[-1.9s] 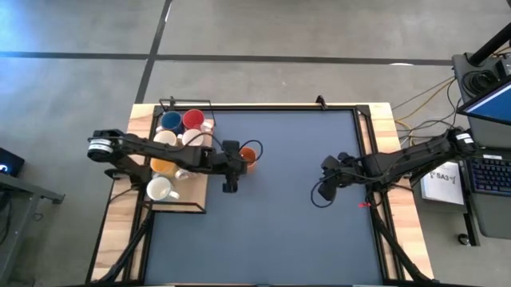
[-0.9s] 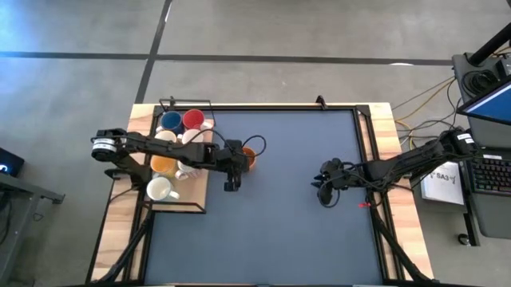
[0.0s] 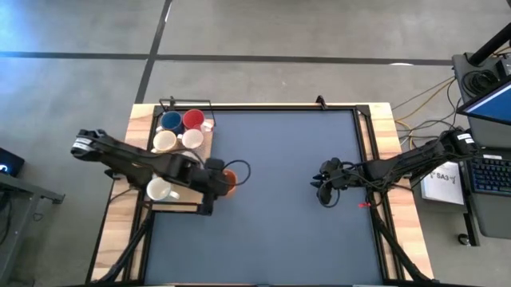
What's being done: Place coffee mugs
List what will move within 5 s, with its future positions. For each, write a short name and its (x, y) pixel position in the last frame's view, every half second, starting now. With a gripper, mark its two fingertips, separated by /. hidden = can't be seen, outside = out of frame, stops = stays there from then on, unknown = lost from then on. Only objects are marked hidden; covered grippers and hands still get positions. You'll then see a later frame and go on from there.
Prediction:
orange mug: (226, 182) (207, 181) (197, 186) (194, 186) (191, 187) (188, 189) (185, 193) (184, 196) stops
plain white mug: (161, 189) (161, 189) (161, 189) (160, 190) (159, 191) (158, 194) (157, 199) stops
robot's left gripper: (225, 193)/(225, 193) (206, 191)/(206, 191) (197, 199)/(197, 199) (197, 197)/(198, 198) (197, 198)/(197, 198) (193, 201)/(193, 202) (189, 207)/(190, 209) (189, 208)/(190, 212) (188, 208)/(189, 213) (189, 202)/(190, 207) (189, 180)/(189, 186)

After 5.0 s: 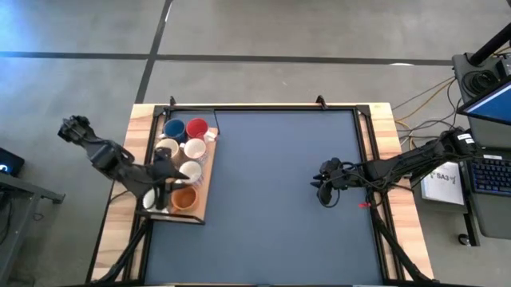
robot's left gripper: (189, 180)/(189, 186) (194, 182)/(193, 187) (187, 186)/(185, 192) (184, 190)/(181, 196) (185, 193)/(183, 199) stops
robot's right gripper: (309, 183)/(311, 179) (309, 183)/(311, 179) (309, 183)/(311, 179) (309, 183)/(311, 179) (309, 183)/(311, 179) (309, 183)/(311, 179) (309, 183)/(311, 179) (319, 181)/(321, 177) (316, 175)/(317, 171) (319, 169)/(319, 166) (327, 158)/(327, 155)

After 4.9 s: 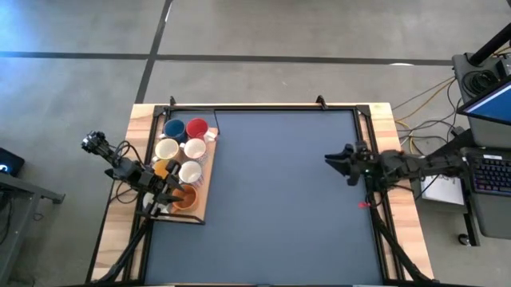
robot's left gripper: (187, 194)/(184, 199) (187, 194)/(184, 200) (187, 194)/(184, 200) (187, 194)/(184, 200) (187, 194)/(184, 200) (187, 194)/(184, 200) (187, 194)/(184, 200) (187, 194)/(184, 200) (193, 167)/(193, 172) (193, 160)/(194, 165) (193, 160)/(194, 165)
robot's right gripper: (325, 161)/(325, 157) (331, 150)/(331, 148) (334, 137)/(334, 135) (340, 125)/(341, 124) stops

